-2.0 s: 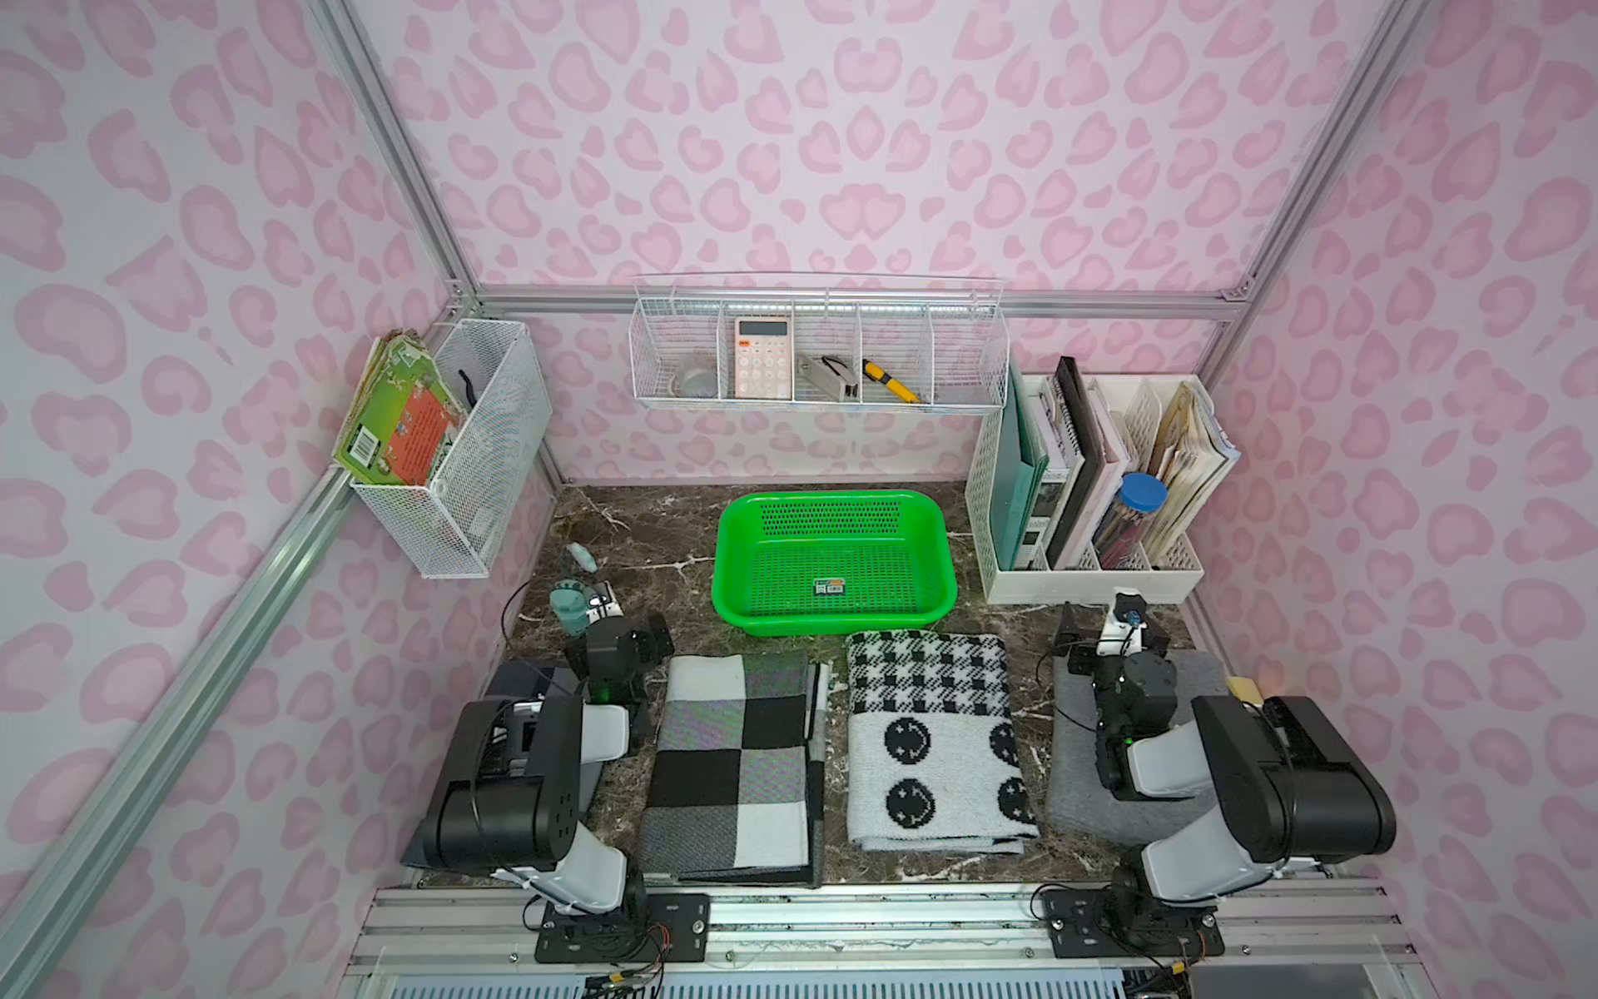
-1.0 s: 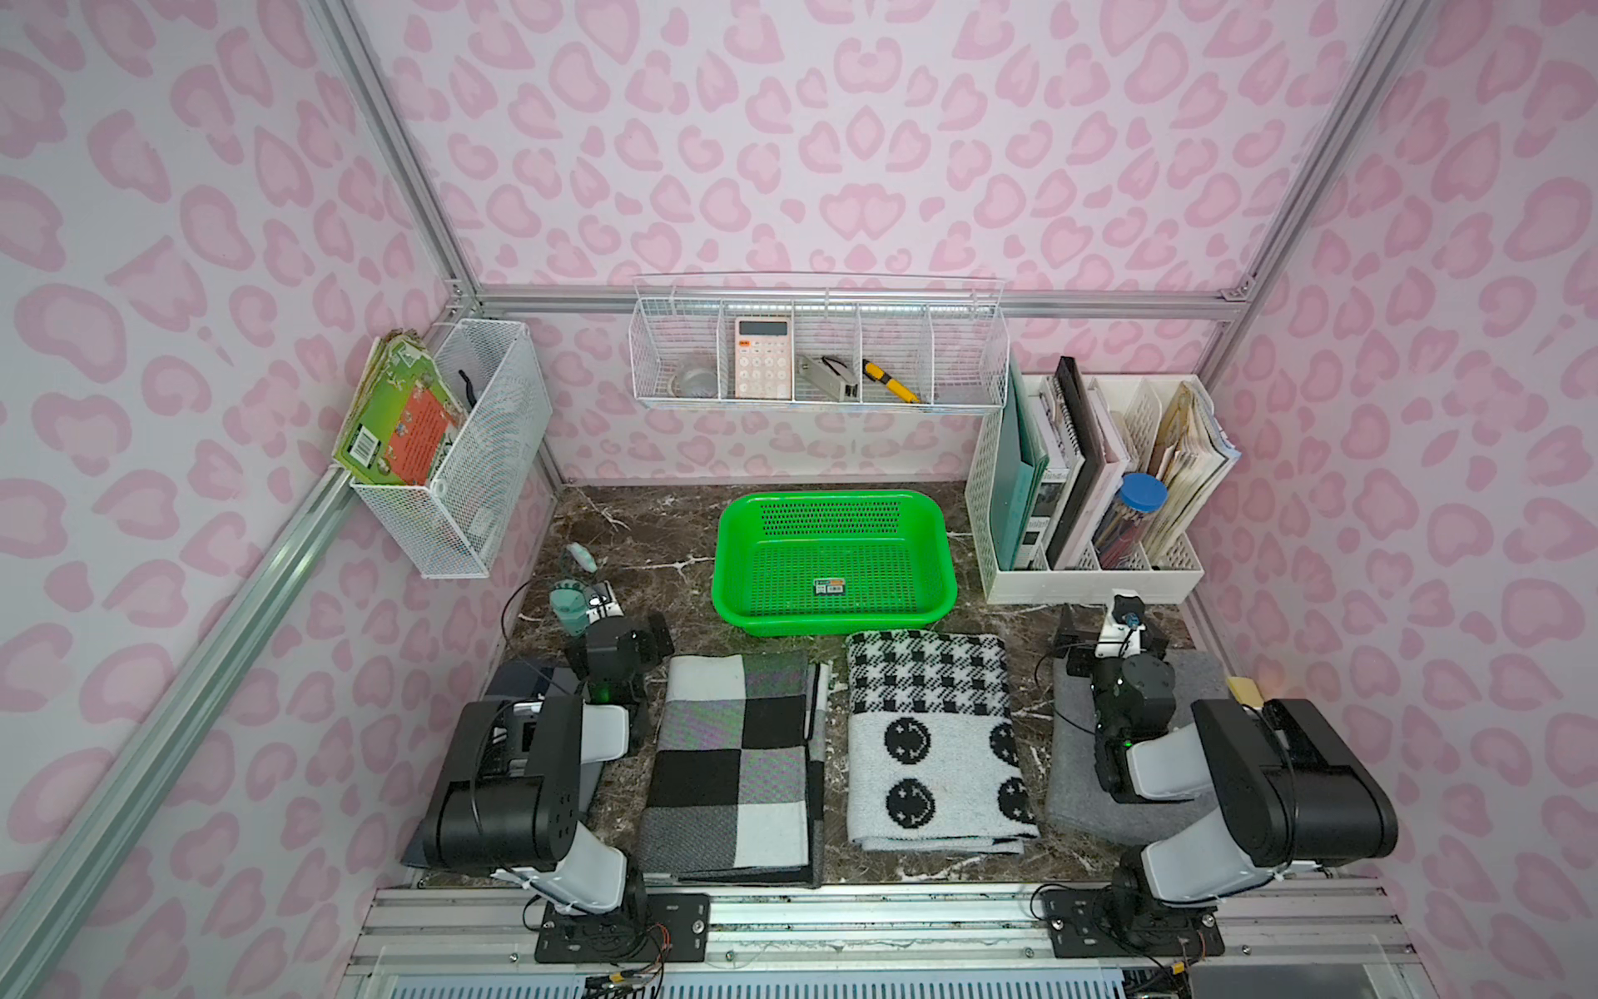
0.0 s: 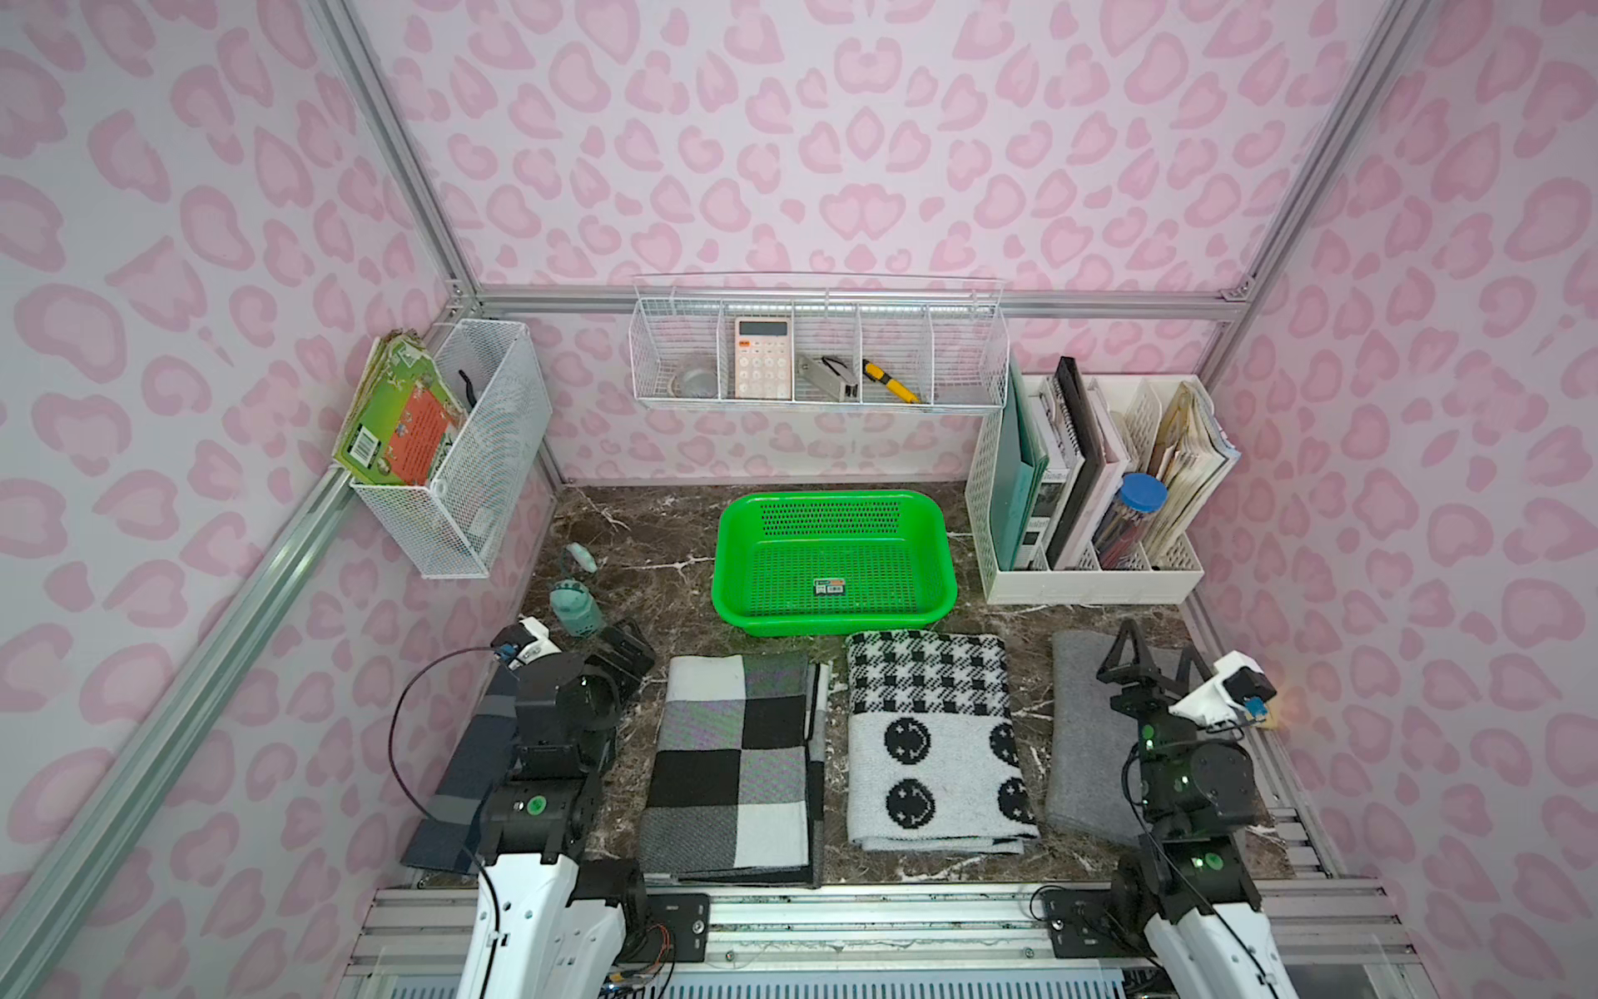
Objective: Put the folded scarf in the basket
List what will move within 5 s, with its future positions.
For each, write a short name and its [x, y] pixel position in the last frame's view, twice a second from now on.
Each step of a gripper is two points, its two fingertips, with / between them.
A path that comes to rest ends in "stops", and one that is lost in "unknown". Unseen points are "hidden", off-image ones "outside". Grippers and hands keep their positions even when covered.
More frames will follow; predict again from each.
left gripper: [594, 634]/[634, 622] [654, 644]/[702, 652] [729, 704]/[772, 712] [786, 742]/[817, 759] [845, 755]/[864, 776] [870, 767]/[886, 789] [874, 782]/[884, 802] [843, 747]/[854, 772] [813, 713]/[825, 743] [803, 709]/[816, 740] [826, 747]/[839, 774]
right gripper: [1126, 622]/[1189, 647] [1079, 647]/[1129, 674] [1016, 639]/[1046, 664] [974, 665]/[985, 694] [970, 676]/[973, 703] [968, 684]/[973, 708] [974, 697]/[979, 717] [984, 699]/[984, 725] [994, 701]/[989, 733] [975, 690]/[970, 722] [941, 667]/[936, 697]

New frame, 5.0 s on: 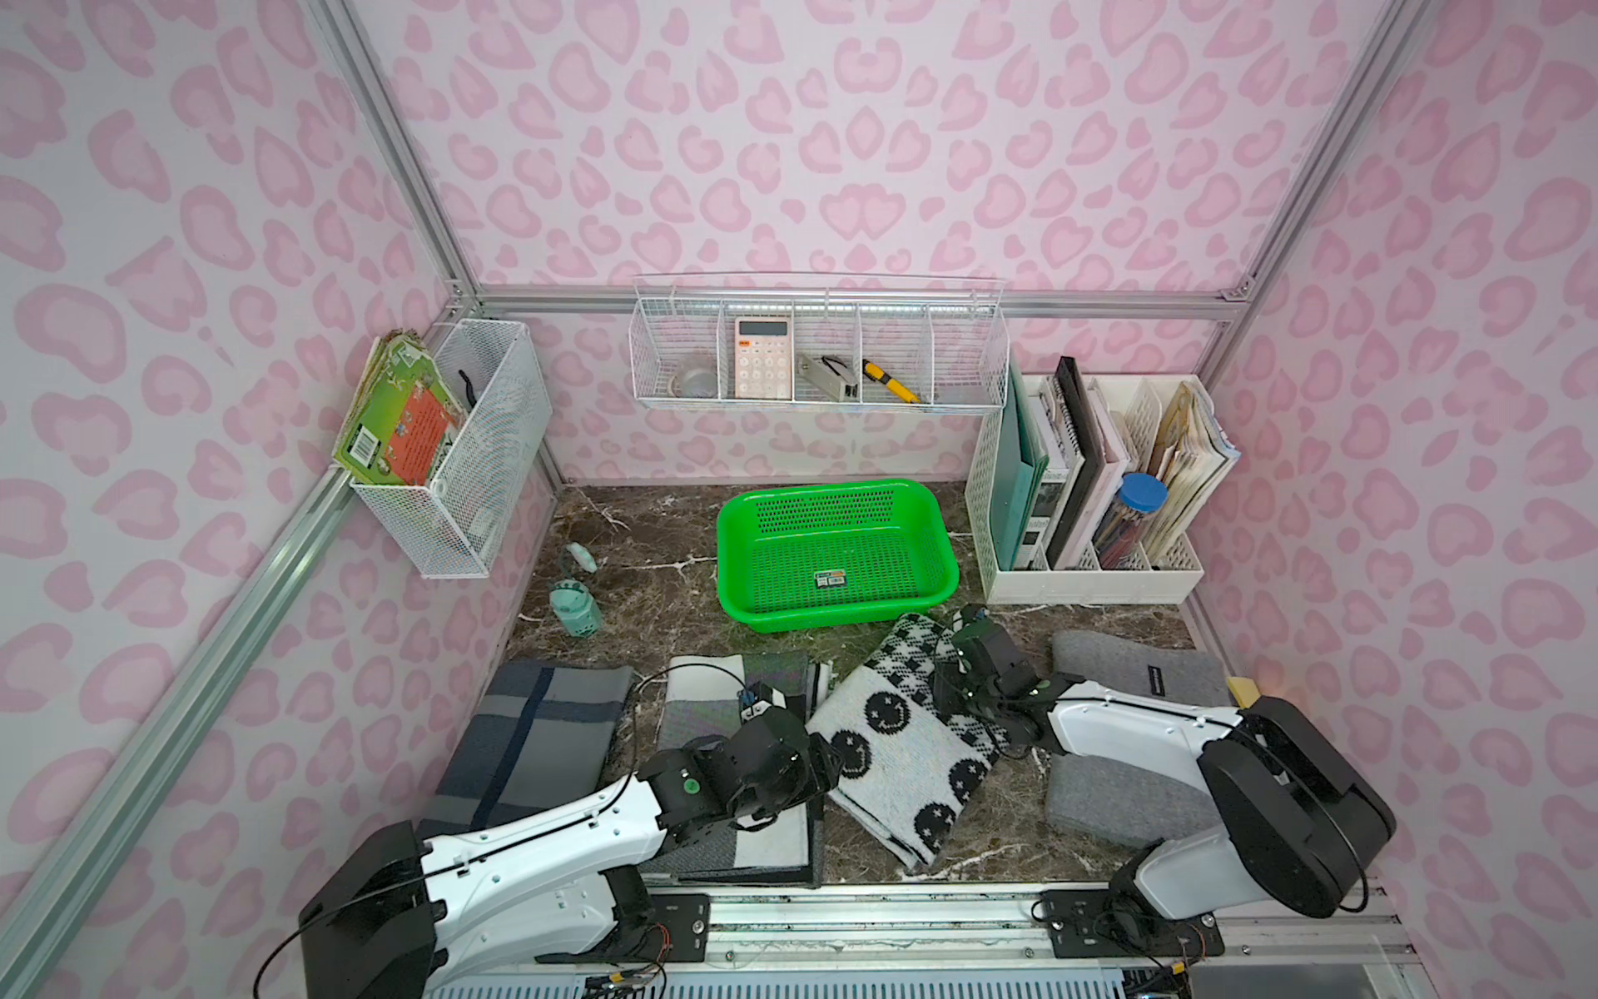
smiley and houndstooth scarf: [911, 734] [934, 754] [934, 746] [936, 742] [941, 742] [941, 742] [942, 741] [954, 737] [953, 736] [944, 719] [913, 668]
left gripper: [826, 747]/[839, 774] [869, 742]/[876, 759] [866, 694]/[870, 715] [857, 676]/[863, 703] [849, 711]/[856, 742] [845, 729]/[852, 757] [855, 732]/[862, 756] [872, 729]/[877, 752] [873, 729]/[878, 749] [857, 719]/[862, 737] [821, 681]/[826, 699]
right gripper: [941, 667]/[936, 697] [974, 714]/[969, 737] [982, 722]/[975, 748] [1003, 711]/[995, 745] [1025, 687]/[1020, 718] [1016, 692]/[1009, 717] [1017, 697]/[1012, 719] [1031, 705]/[1029, 722] [1032, 708]/[1030, 726] [1039, 693]/[1039, 710] [1002, 631]/[1004, 651]

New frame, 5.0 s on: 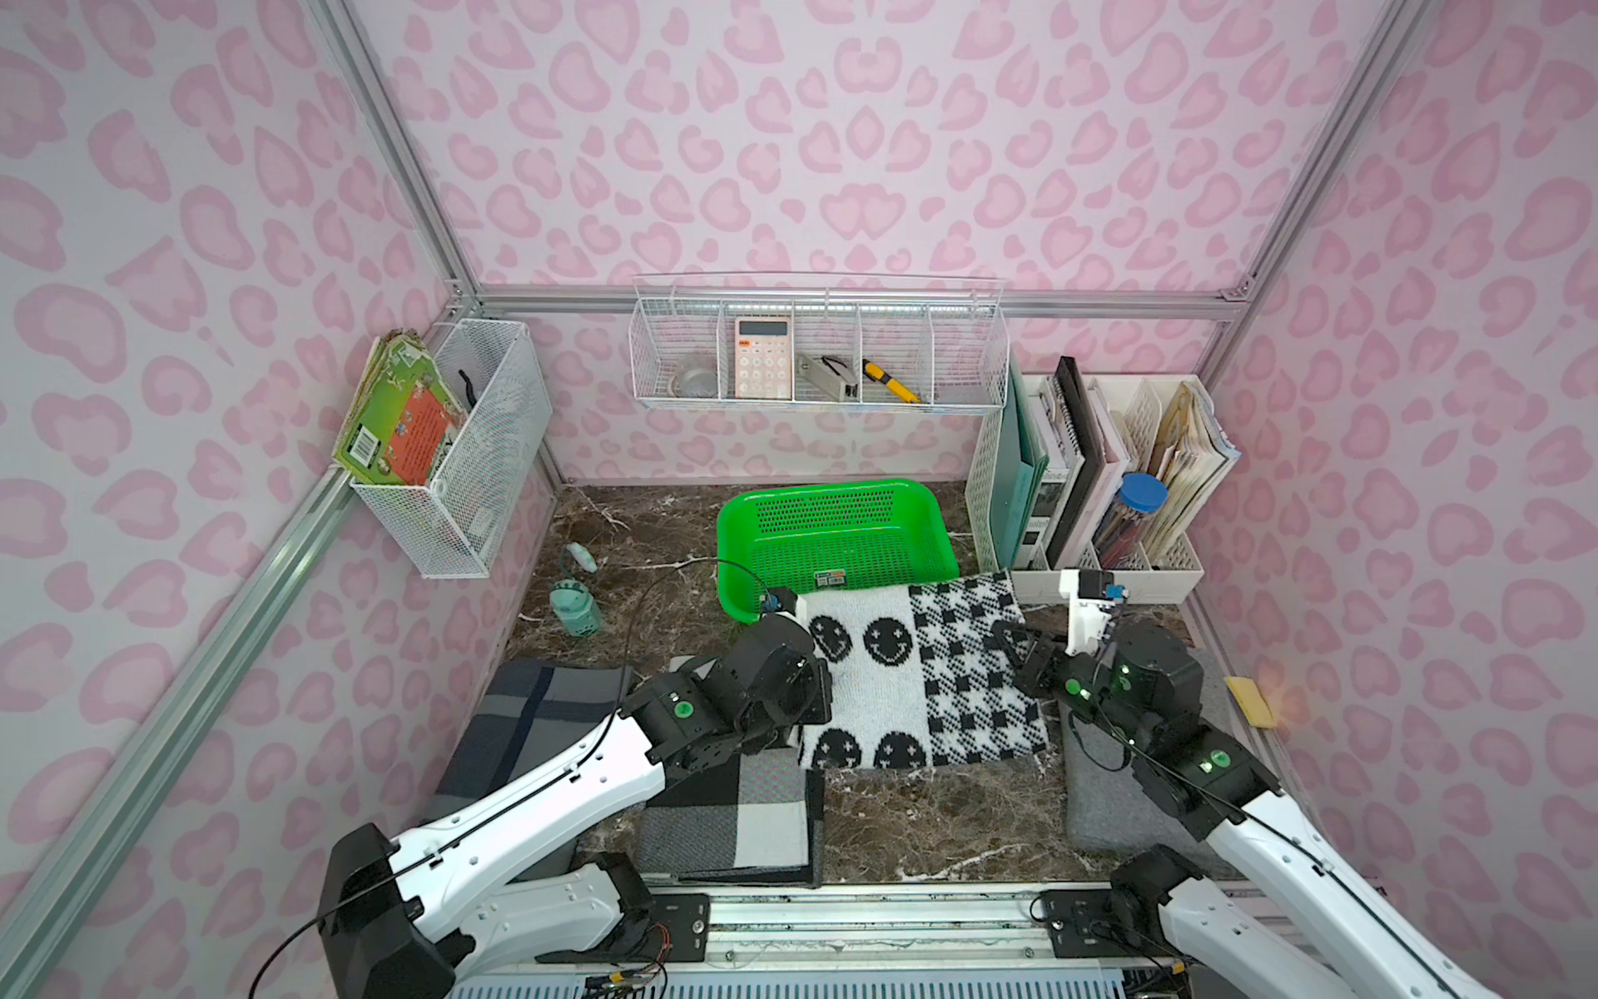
smiley and houndstooth scarf: [916, 674] [864, 585] [838, 533] [832, 532] [833, 542] [834, 555] stops
left gripper: [824, 687]/[829, 704] [782, 604]/[787, 621] [764, 543]/[767, 558] [760, 530]/[762, 545] [763, 533]/[766, 550] [768, 529]/[775, 554] [776, 520]/[786, 551] [814, 552]/[826, 585] [888, 625]/[898, 657] [954, 668]/[963, 698] [1020, 711]/[1028, 739]
right gripper: [1006, 637]/[1009, 657] [940, 554]/[942, 572] [904, 501]/[907, 518] [889, 496]/[891, 513] [884, 503]/[887, 520] [886, 501]/[885, 527] [907, 497]/[904, 532] [982, 569]/[977, 603] [1039, 602]/[1036, 642] [1060, 605]/[1054, 645] [1082, 608]/[1072, 648]

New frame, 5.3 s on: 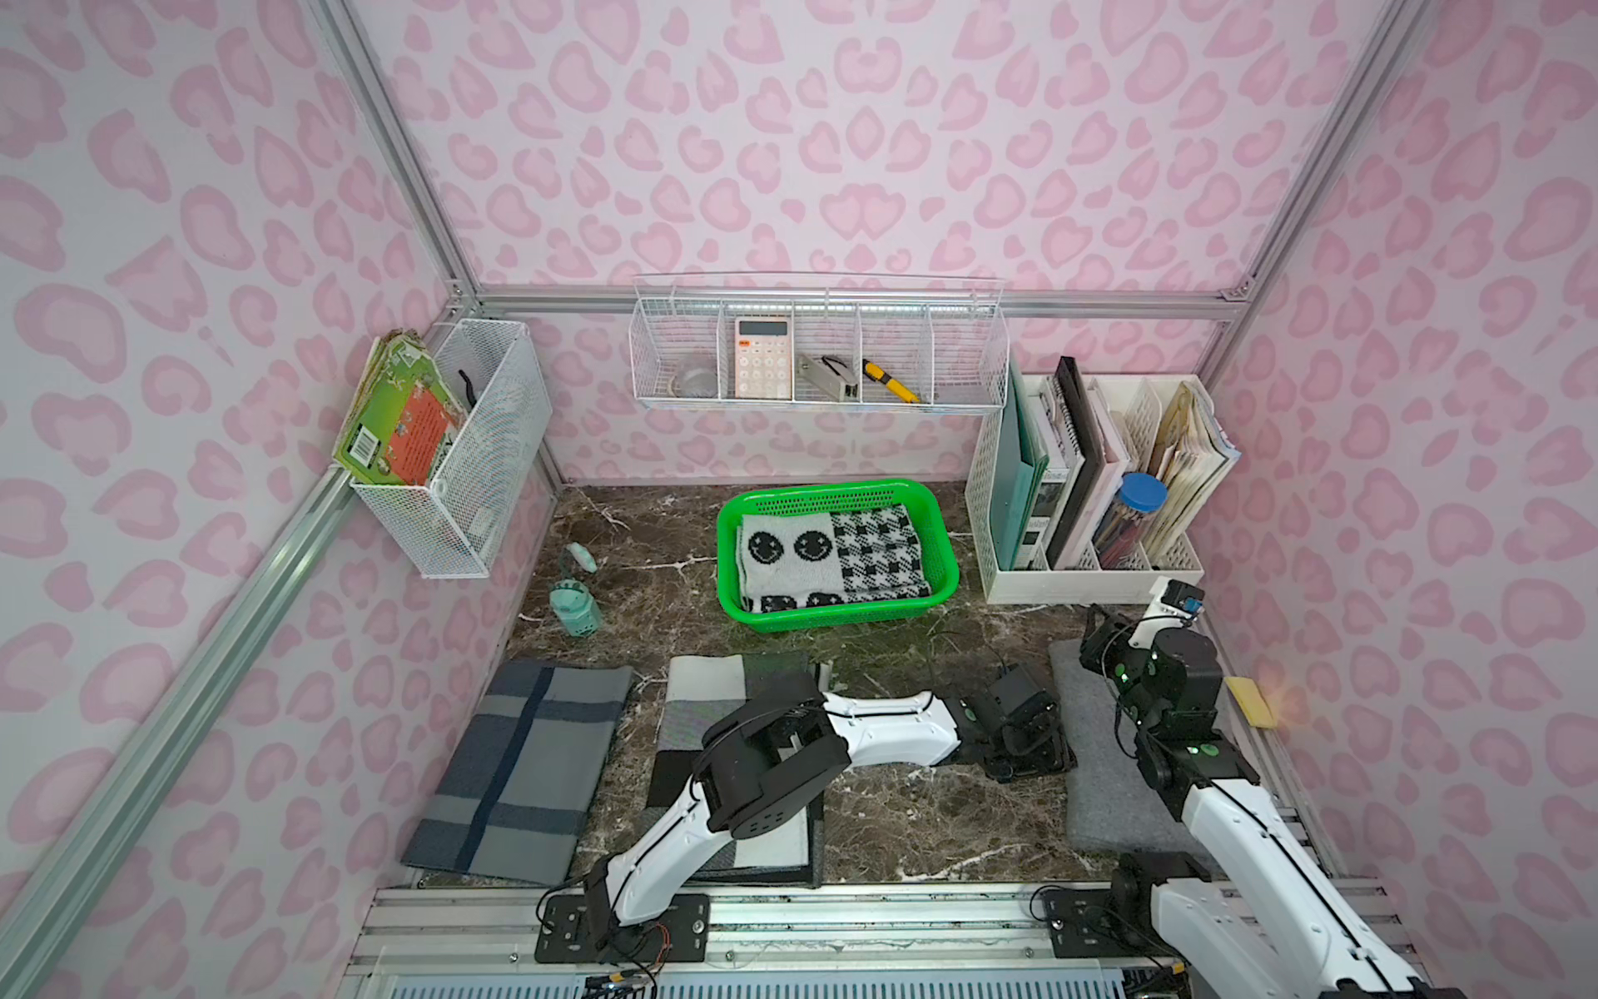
plain grey scarf: [1154, 749] [1128, 750] [1061, 751] [1022, 749] [1024, 749] [1015, 751] [985, 755] [969, 757] stops
left gripper: [1064, 739]/[1071, 767] [1047, 741]/[1052, 763] [964, 718]/[968, 744] [924, 737]/[929, 770] [941, 779]/[945, 803] [930, 760]/[935, 779] [901, 699]/[904, 719] [883, 696]/[888, 722] [877, 714]/[882, 740] [882, 723]/[887, 746] [885, 727]/[889, 747]
right gripper: [1096, 609]/[1084, 649] [1093, 611]/[1081, 651] [1080, 613]/[1073, 652] [1043, 616]/[1040, 650] [1025, 652]/[1022, 679] [1014, 692]/[1013, 715] [994, 713]/[994, 740] [1025, 691]/[1021, 722] [1031, 696]/[1028, 724] [1025, 703]/[1024, 727] [1028, 711]/[1028, 731]

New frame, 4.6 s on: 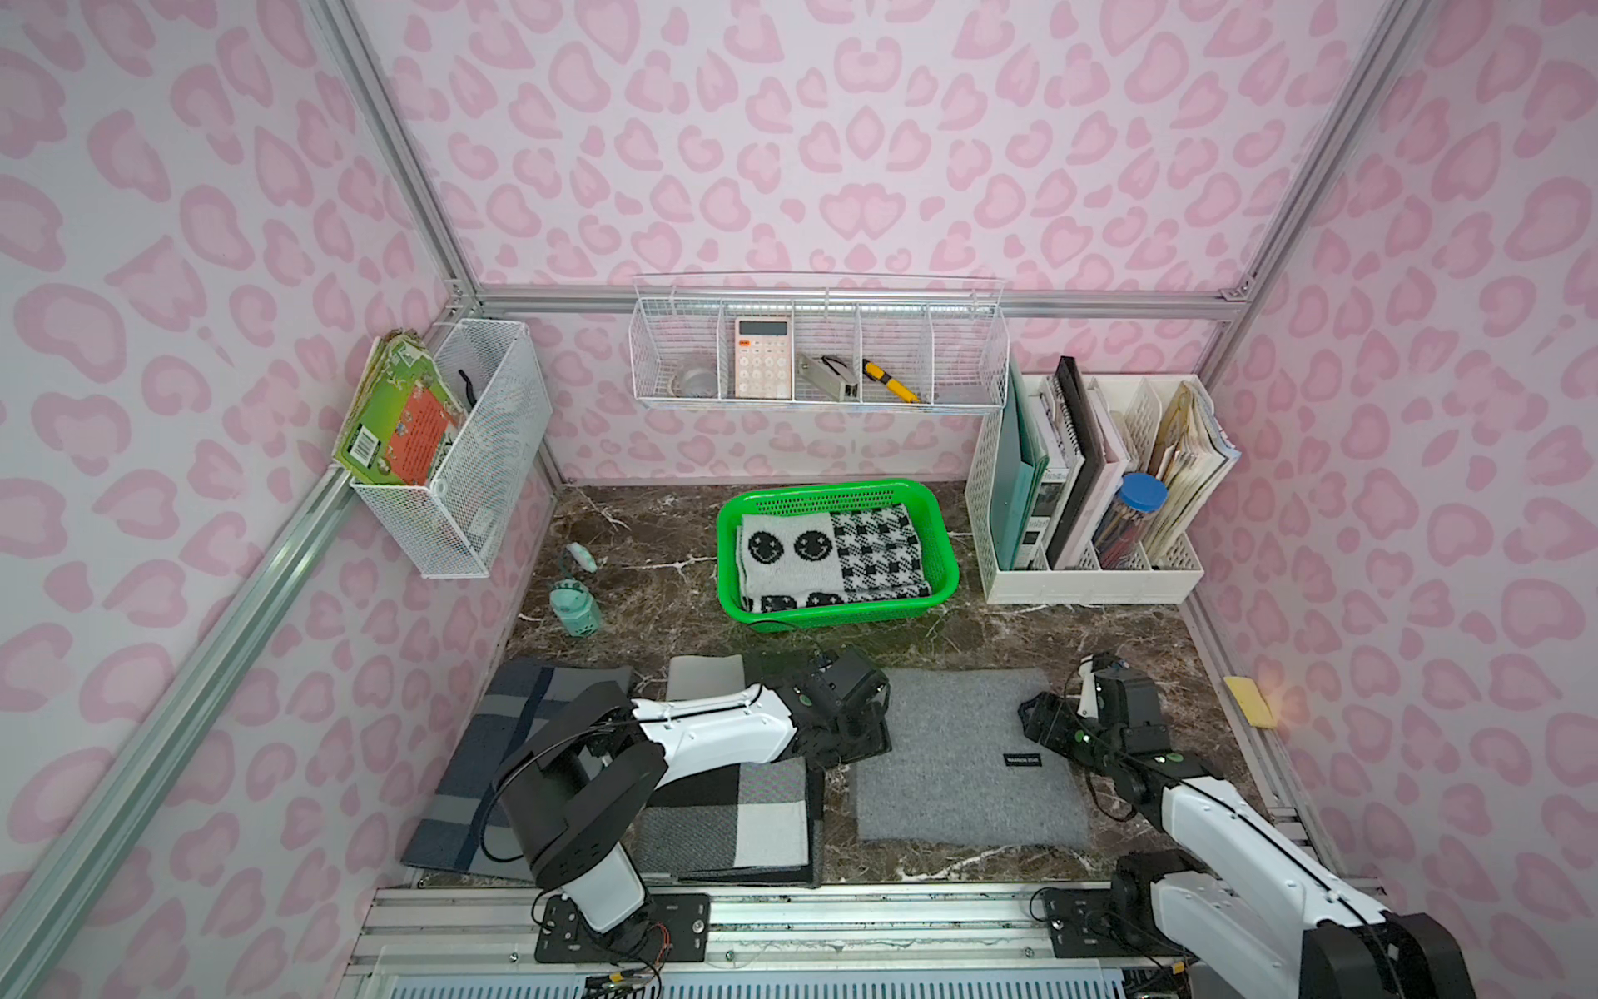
plain grey scarf: [969, 757] [969, 759] [964, 738] [918, 660] [867, 574] [841, 526] stops
left gripper: [884, 724]/[889, 747] [886, 728]/[889, 747] [879, 719]/[881, 736] [833, 661]/[836, 678] [785, 583]/[787, 600] [765, 526]/[768, 541] [764, 521]/[766, 536] [762, 513]/[773, 537] [764, 576]/[779, 603] [746, 668]/[760, 695] [726, 702]/[739, 728]
right gripper: [1024, 704]/[1024, 727] [1029, 713]/[1029, 732] [1025, 691]/[1033, 722] [984, 610]/[995, 651] [939, 527]/[947, 566] [914, 483]/[917, 510] [900, 485]/[903, 508] [889, 501]/[889, 530] [865, 576]/[867, 608] [825, 672]/[830, 700] [814, 705]/[818, 728]

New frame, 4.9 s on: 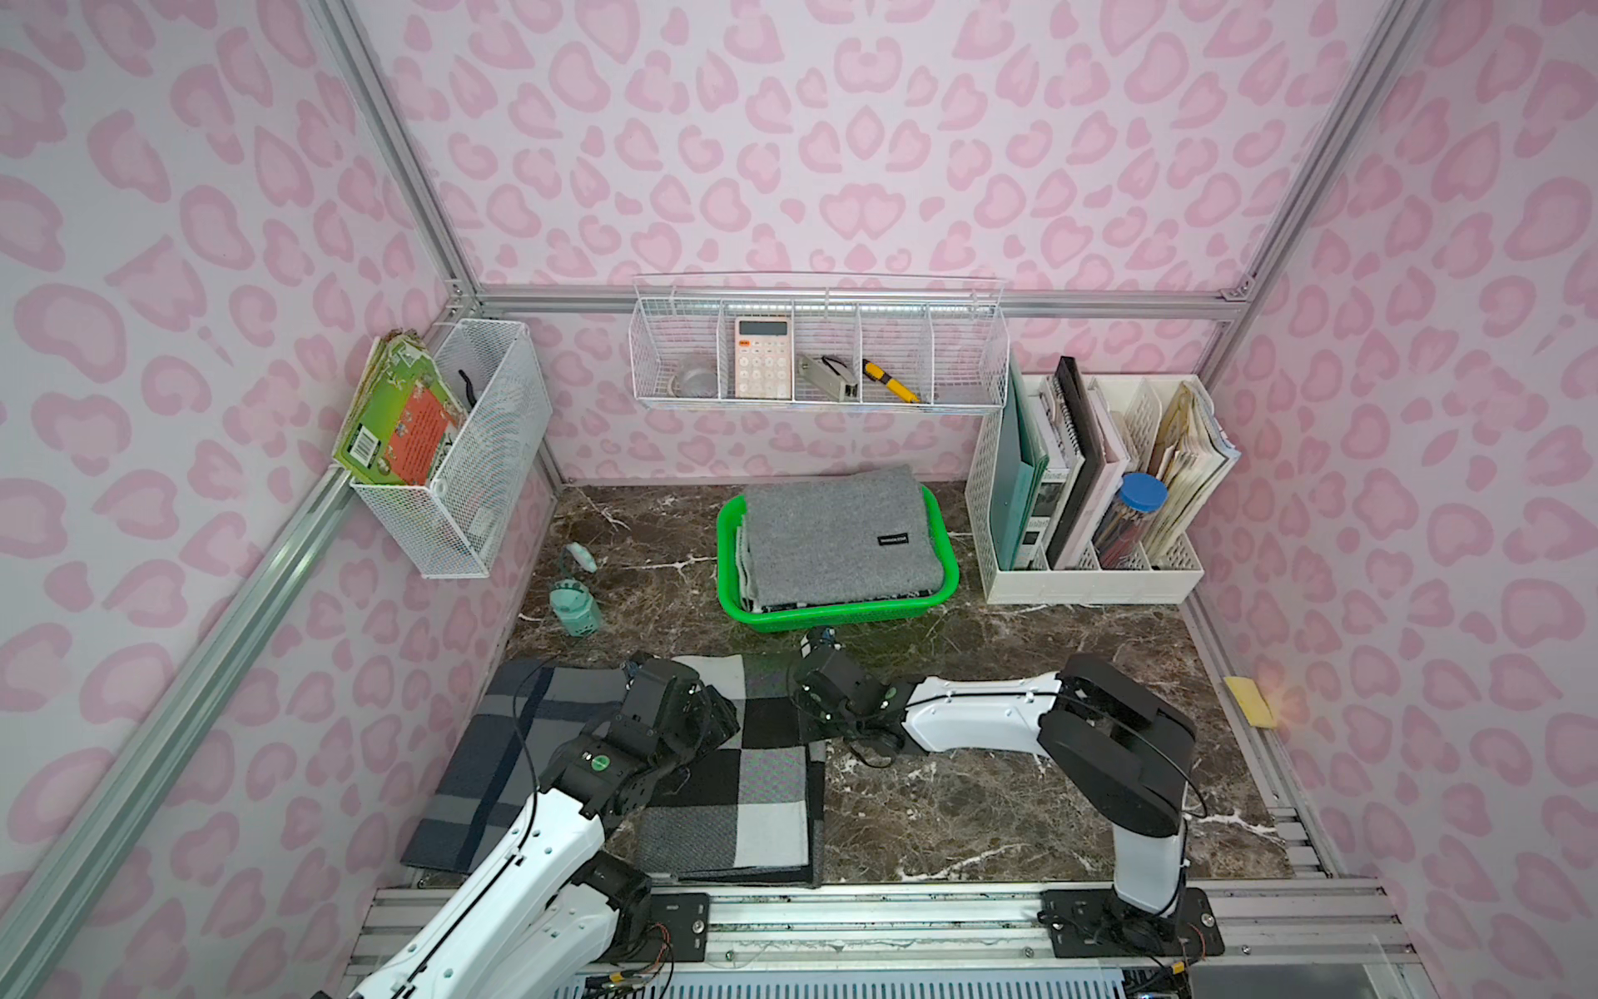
black, grey and white checked scarf: [737, 769] [802, 766] [842, 764] [846, 764] [849, 766] [870, 772] [884, 767] stops
left gripper: [724, 702]/[737, 727] [736, 703]/[750, 732] [743, 708]/[758, 738] [740, 736]/[752, 766] [741, 768]/[750, 795] [759, 755]/[765, 778] [771, 709]/[777, 732] [766, 688]/[776, 716] [766, 725]/[776, 751] [785, 738]/[791, 759] [797, 736]/[801, 755]
right gripper: [799, 702]/[804, 724] [872, 718]/[874, 741] [925, 711]/[926, 740] [915, 683]/[916, 715] [916, 697]/[918, 721] [953, 738]/[955, 760] [975, 721]/[976, 750] [968, 680]/[972, 712] [941, 655]/[944, 682] [932, 656]/[937, 677] [932, 668]/[937, 687]

